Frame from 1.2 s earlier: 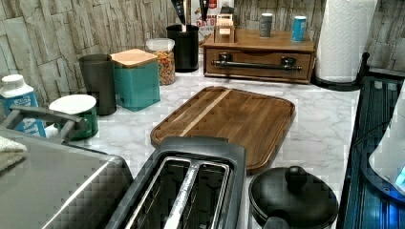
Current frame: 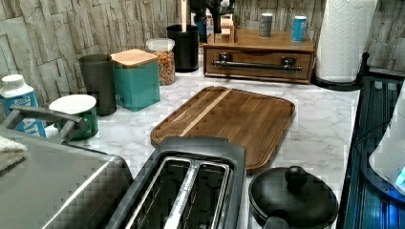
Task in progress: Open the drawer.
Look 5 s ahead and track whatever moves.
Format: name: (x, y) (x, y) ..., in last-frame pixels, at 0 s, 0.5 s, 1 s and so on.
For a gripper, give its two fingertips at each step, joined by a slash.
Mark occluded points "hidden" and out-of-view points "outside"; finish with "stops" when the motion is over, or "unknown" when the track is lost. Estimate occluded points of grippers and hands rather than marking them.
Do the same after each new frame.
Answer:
wooden drawer with black bar handle: (258, 56) (258, 56) (258, 56) (258, 56) (258, 56) (258, 56) (258, 56) (258, 56) (258, 57) (258, 61) (258, 66)
black robot gripper: (203, 36)/(218, 33) (225, 43)/(230, 38) (244, 48)/(246, 41) (250, 52)/(252, 44) (245, 58)/(248, 49) (243, 68)/(246, 58) (244, 79)/(247, 68) (246, 82)/(248, 71) (246, 81)/(248, 72) (245, 87)/(246, 77) (239, 97)/(242, 86)

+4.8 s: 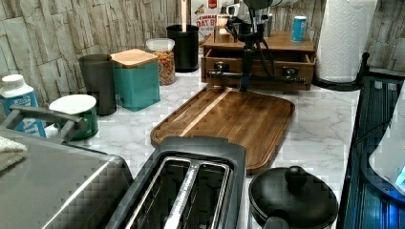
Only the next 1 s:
wooden drawer with black bar handle: (258, 64) (257, 70) (258, 74)
black robot gripper: (243, 92)/(245, 82) (234, 103)/(237, 92) (230, 109)/(234, 98)

